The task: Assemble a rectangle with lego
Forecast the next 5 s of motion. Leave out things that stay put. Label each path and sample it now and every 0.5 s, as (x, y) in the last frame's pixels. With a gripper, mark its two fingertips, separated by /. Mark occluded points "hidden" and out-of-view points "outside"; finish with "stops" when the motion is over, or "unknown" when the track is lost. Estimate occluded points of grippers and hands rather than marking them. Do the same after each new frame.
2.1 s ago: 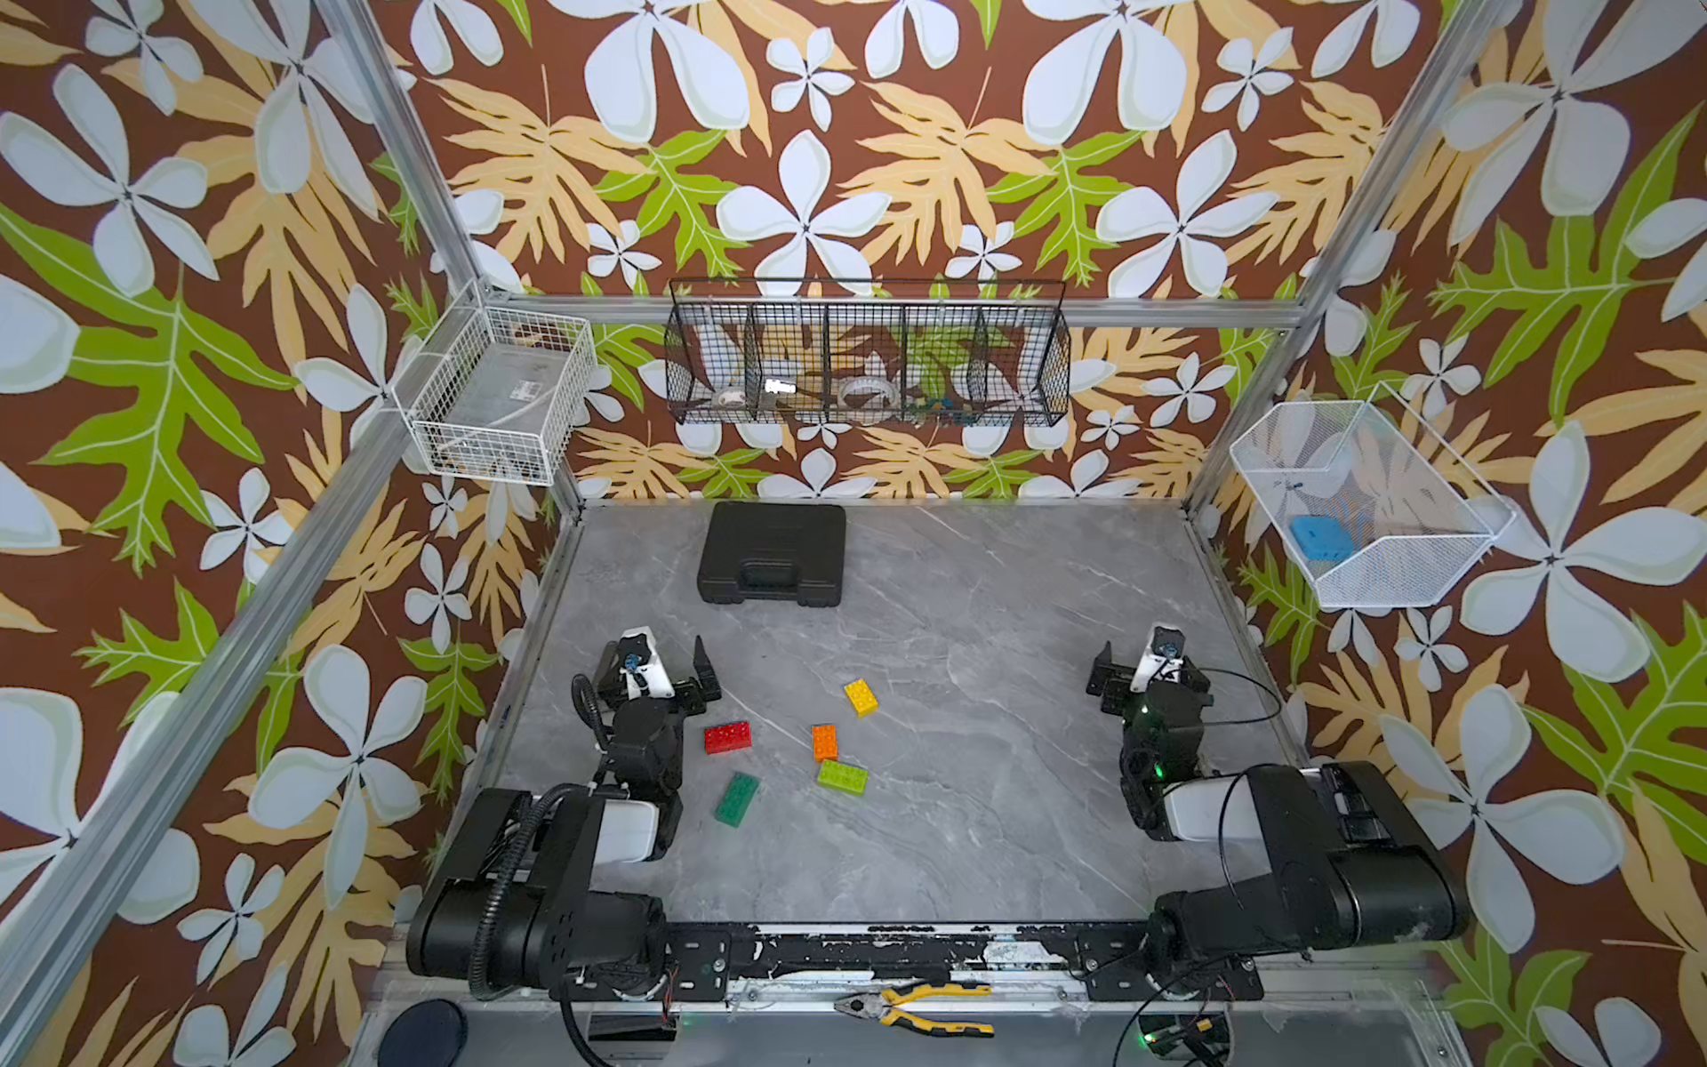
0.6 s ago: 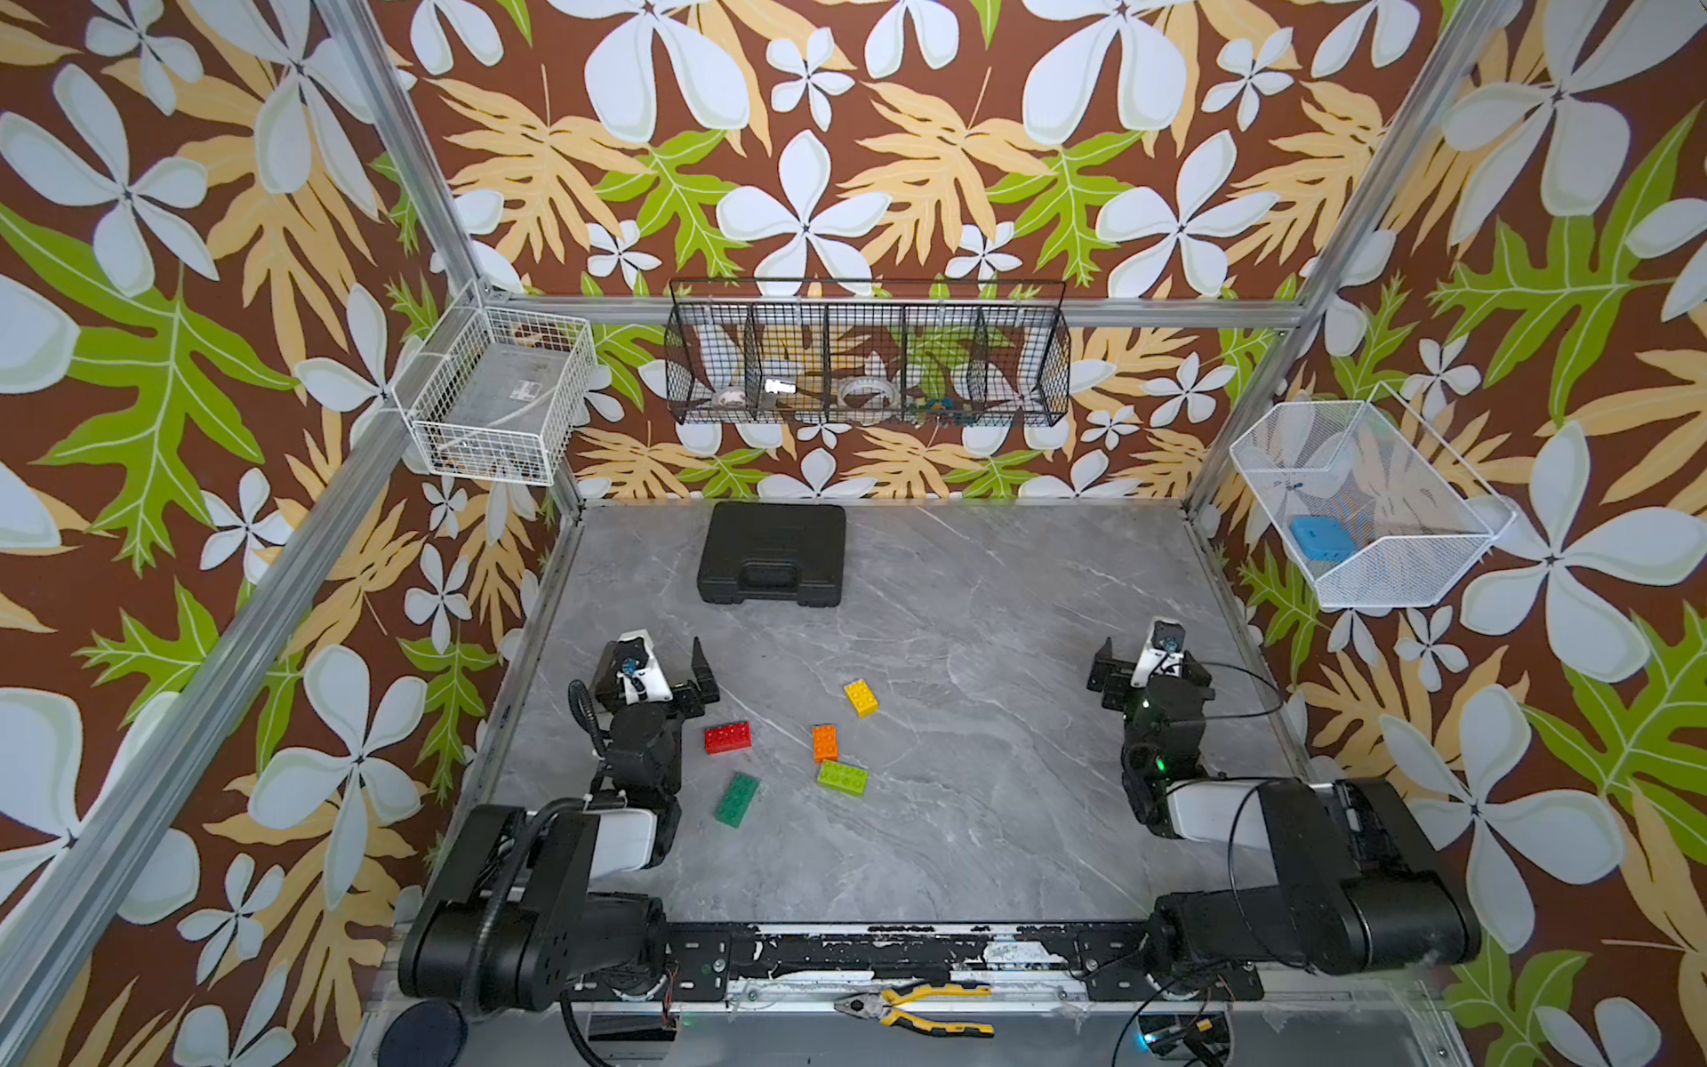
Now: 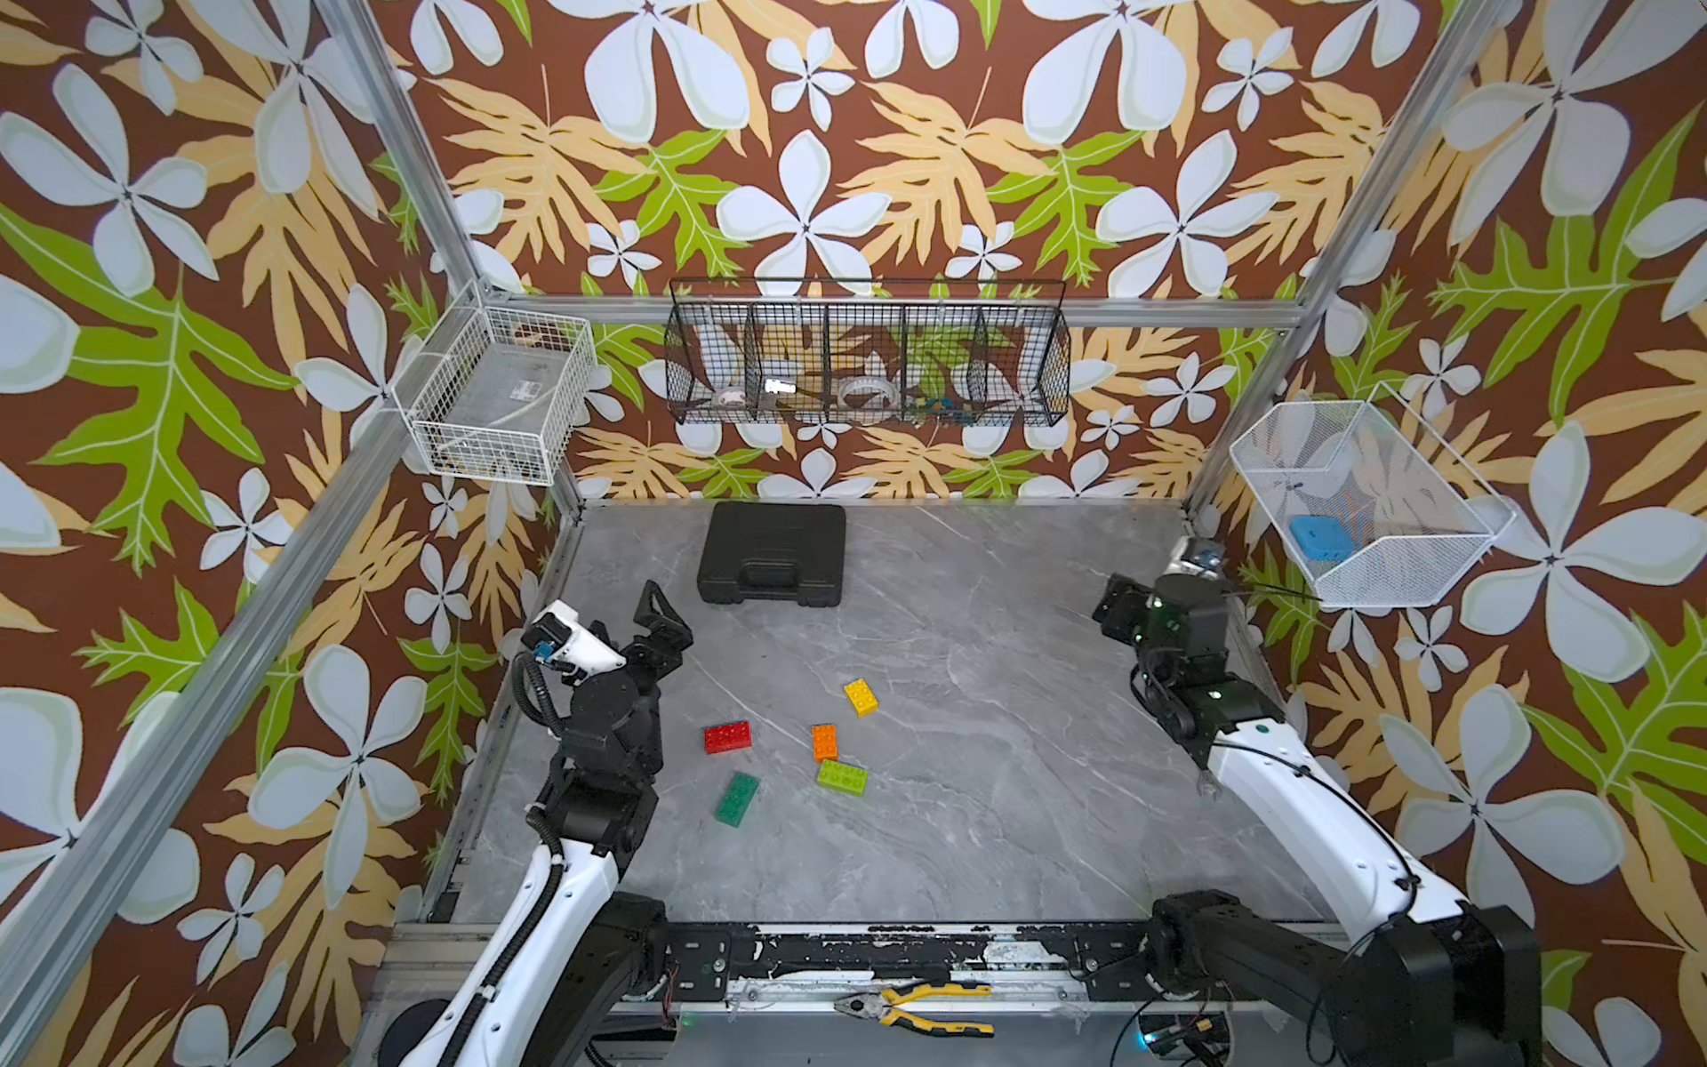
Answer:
orange lego brick: (824, 742) (824, 742) (824, 742) (824, 742) (824, 742) (824, 742) (863, 745) (918, 745) (926, 731) hidden hidden
robot's left gripper: (601, 622)/(652, 585) (734, 661)/(766, 645) (734, 668)/(767, 653) (732, 671)/(765, 658) (696, 666)/(729, 650) (678, 677)/(710, 659) (688, 668)/(719, 652) (767, 650)/(798, 641) stops
robot's right gripper: (1111, 577)/(1163, 598) (884, 681)/(932, 671) (844, 698)/(879, 685) (898, 690)/(912, 686) (813, 699)/(856, 687) (807, 744)/(838, 733) (843, 701)/(854, 698) (914, 750)/(925, 747) (915, 730)/(927, 727) (910, 727)/(933, 721) (901, 691)/(936, 685)

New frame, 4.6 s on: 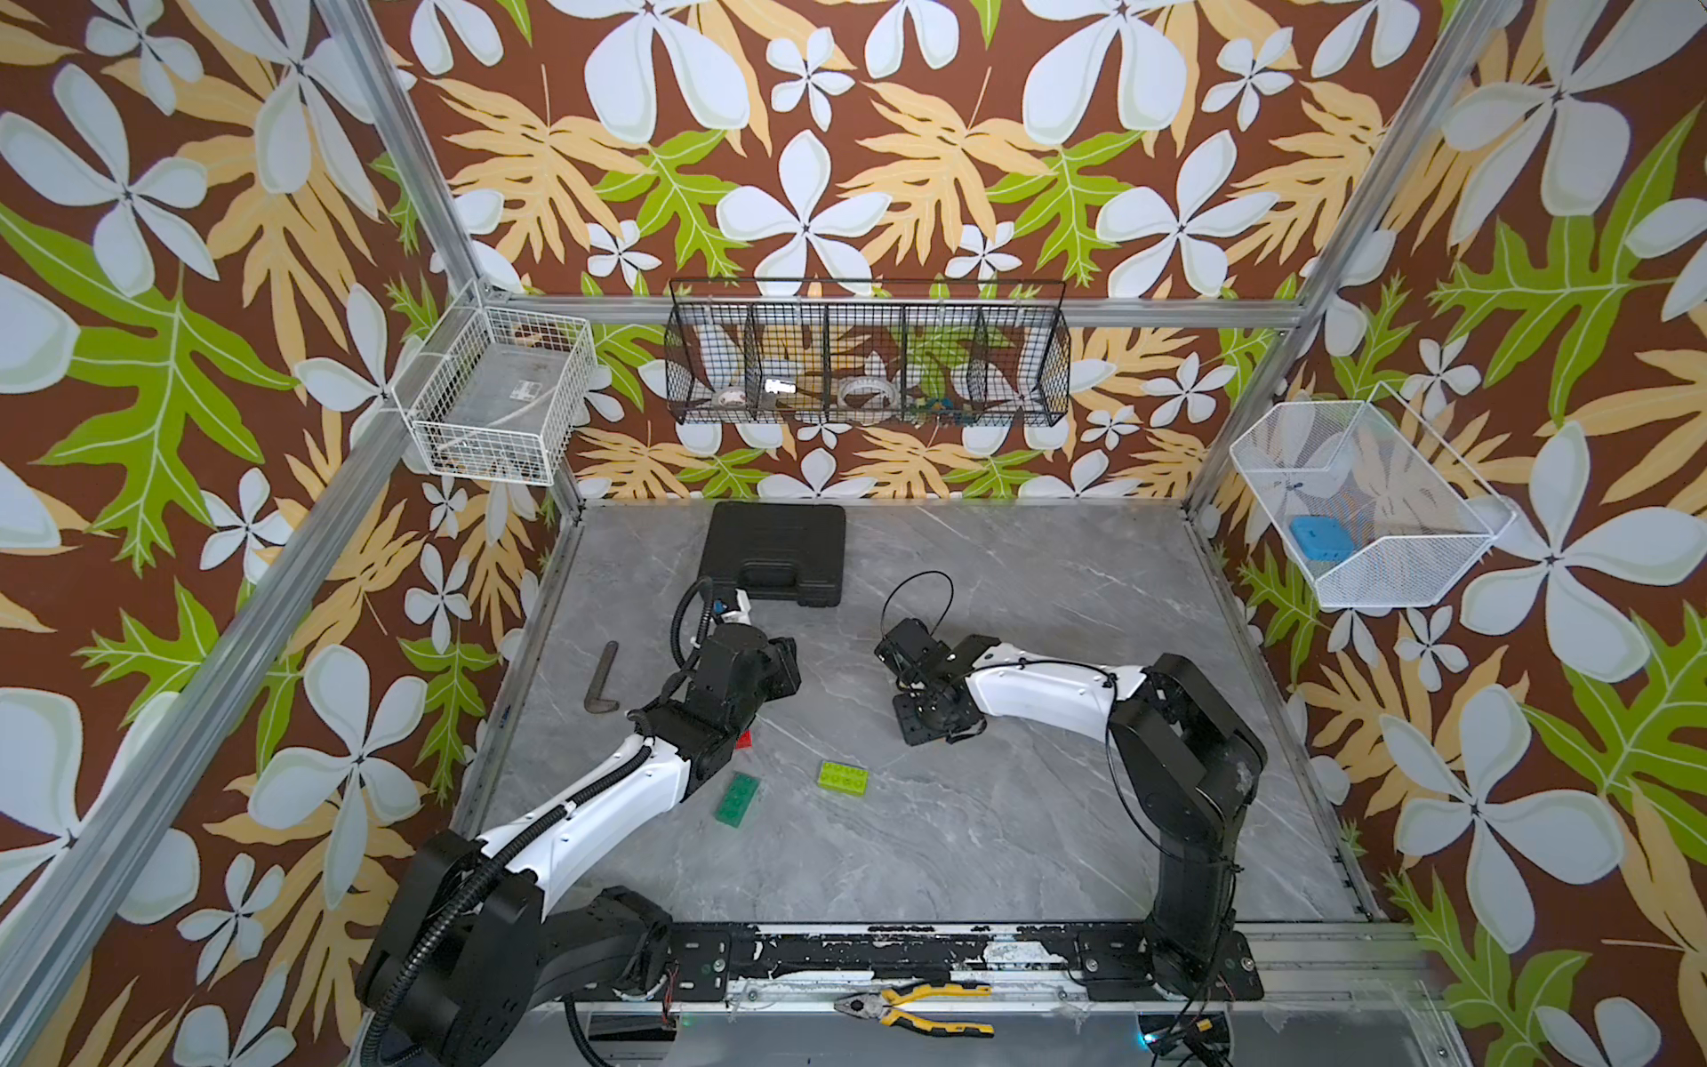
robot's right gripper: (912, 728)/(938, 720) (905, 683)/(940, 678) (894, 690)/(910, 685) (883, 708)/(896, 701) (881, 711)/(910, 693) (918, 743)/(946, 728) (919, 744)/(931, 736) (909, 744)/(920, 737) (906, 743)/(918, 736) (902, 745)/(914, 737) (885, 736)/(923, 711)

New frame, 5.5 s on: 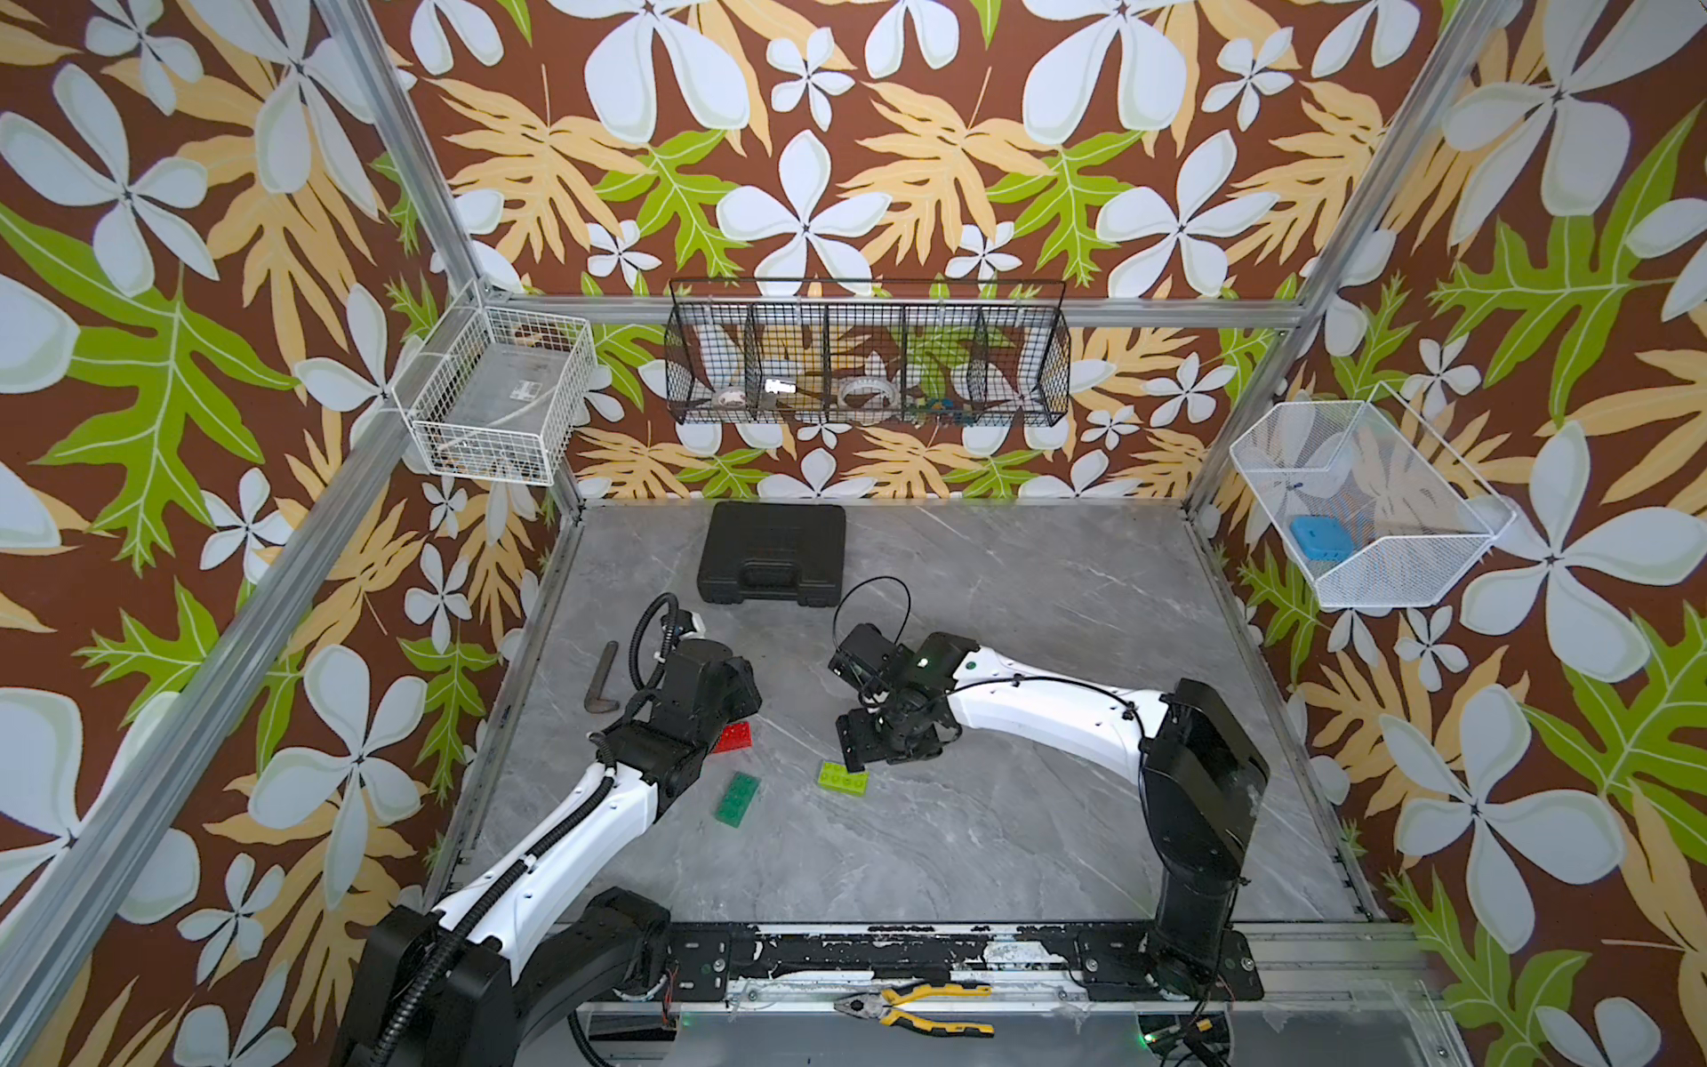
robot's left gripper: (717, 679)/(750, 667) (722, 676)/(753, 663) (727, 674)/(757, 661) (726, 680)/(756, 666) (724, 682)/(755, 668) (723, 683)/(753, 669) (720, 663)/(753, 651) (822, 714)/(858, 733) (838, 753)/(868, 782) (844, 759)/(856, 771) (895, 686)/(911, 700)
robot's right gripper: (847, 763)/(898, 754) (811, 775)/(863, 779) (814, 765)/(866, 766) (819, 780)/(873, 783) (821, 767)/(866, 765) (824, 777)/(868, 772) (820, 759)/(871, 743) (947, 722)/(995, 721) (956, 714)/(1002, 715) (952, 715)/(996, 715) (965, 701)/(1007, 705)

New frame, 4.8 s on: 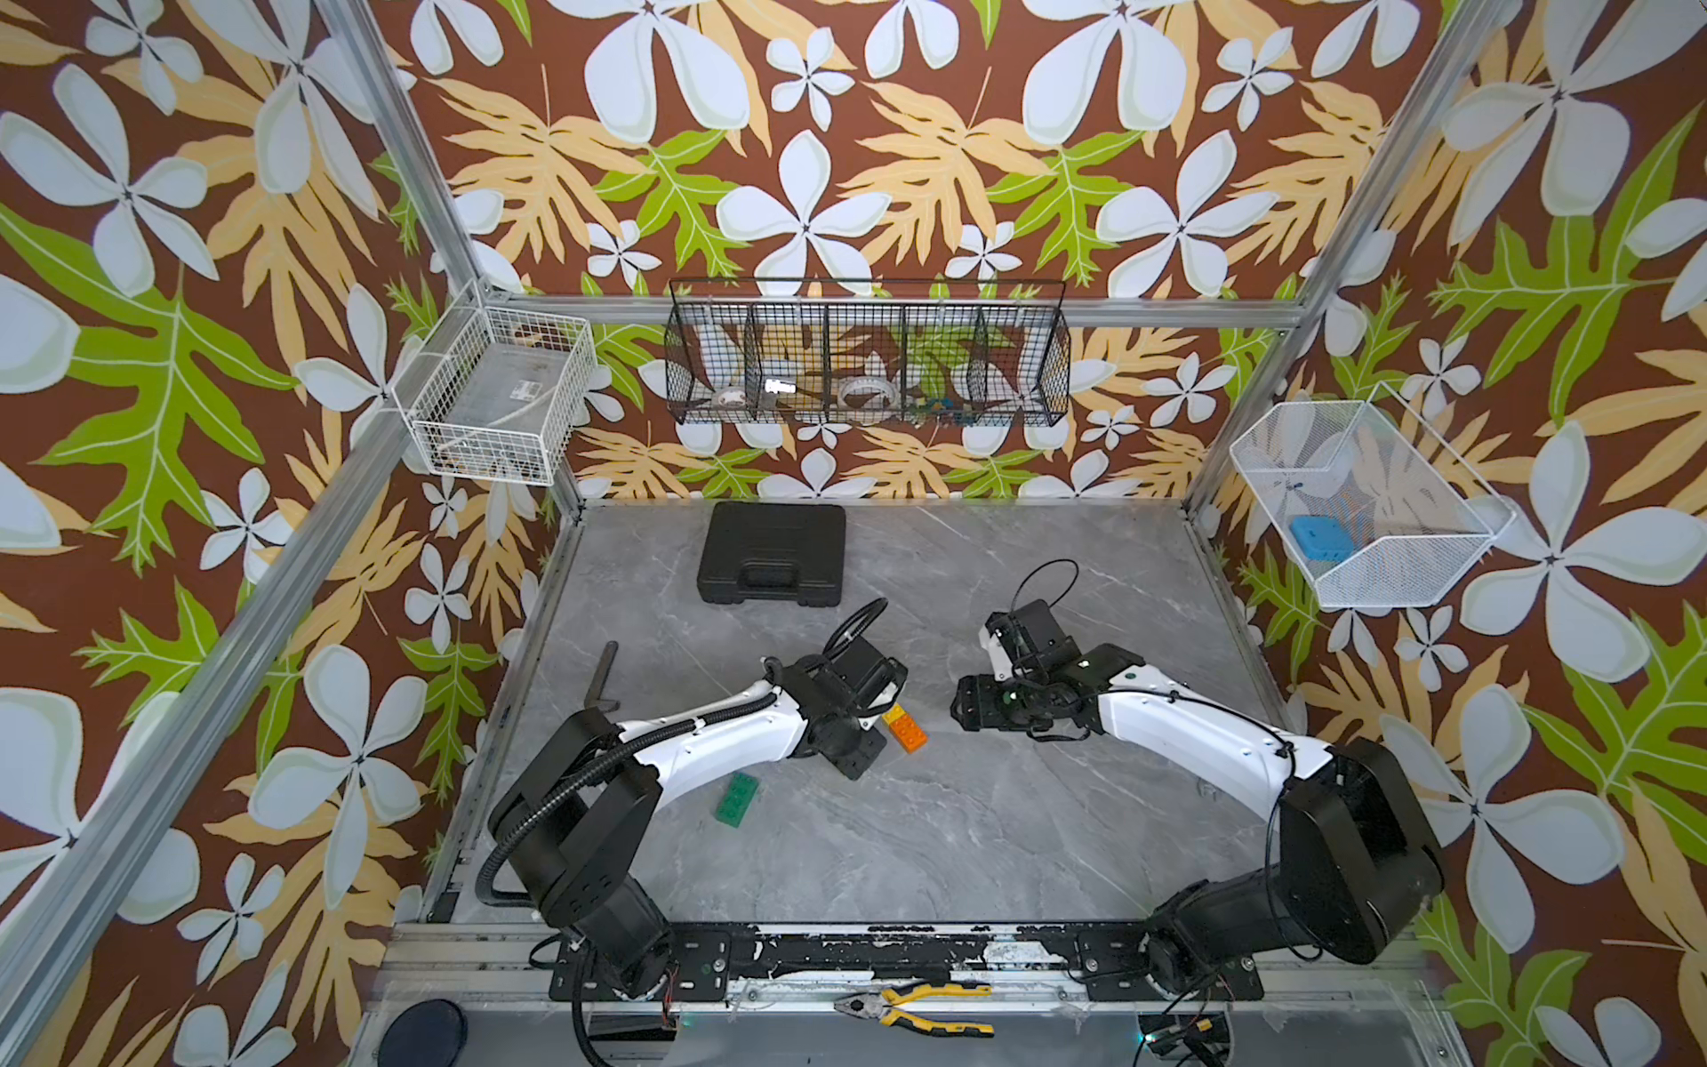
robot's left gripper: (852, 740)/(867, 754) (915, 680)/(930, 694) (906, 689)/(921, 702) (906, 689)/(921, 701) (906, 695)/(921, 708) stops
robot's right gripper: (953, 712)/(997, 713) (983, 688)/(1023, 696) stops

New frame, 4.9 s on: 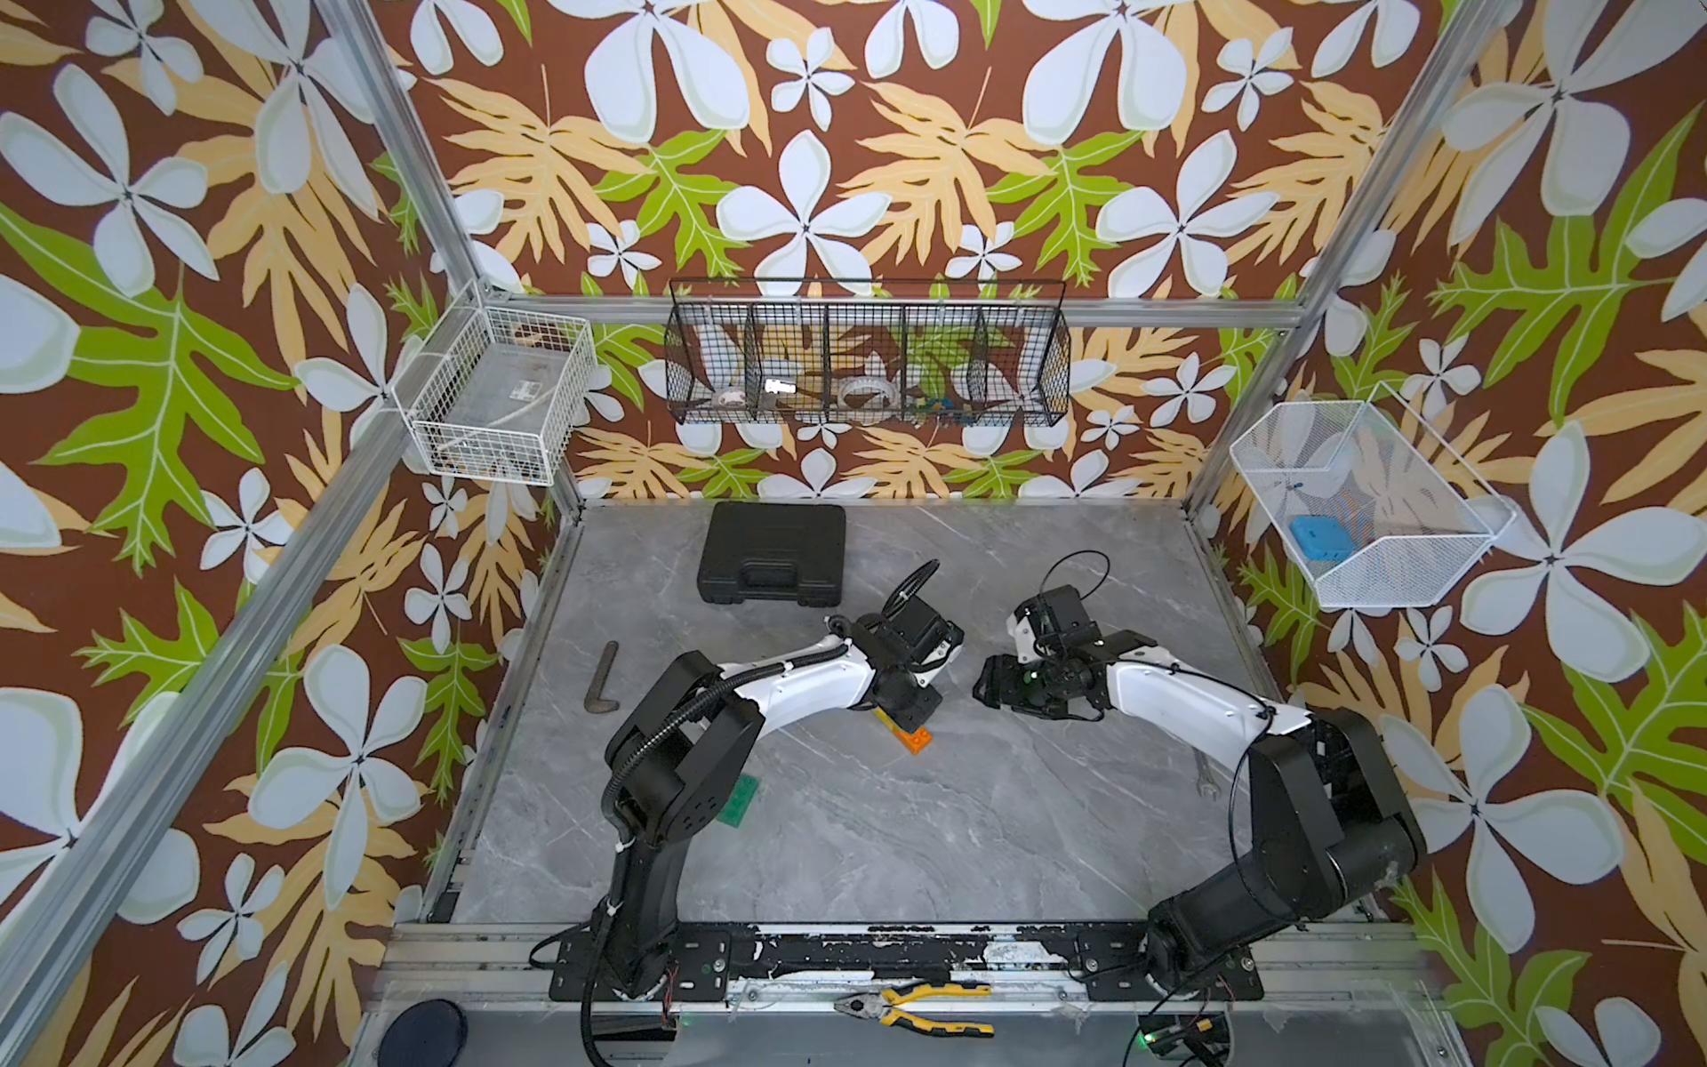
robot's left gripper: (910, 702)/(924, 715) (907, 702)/(922, 716) (898, 700)/(921, 721) (869, 645)/(905, 668) (665, 644)/(710, 629) (603, 687)/(637, 654) (593, 690)/(627, 657) (593, 690)/(626, 657) (609, 667)/(643, 639) (753, 669)/(786, 655) (798, 690)/(827, 677)
robot's right gripper: (975, 694)/(1010, 702) (974, 693)/(1009, 701) (971, 691)/(1006, 698) (966, 672)/(1002, 679) (807, 723)/(844, 695) (734, 806)/(767, 753) (718, 823)/(745, 772) (726, 815)/(745, 777) (758, 743)/(781, 714) (853, 684)/(878, 665) (874, 696)/(897, 676)

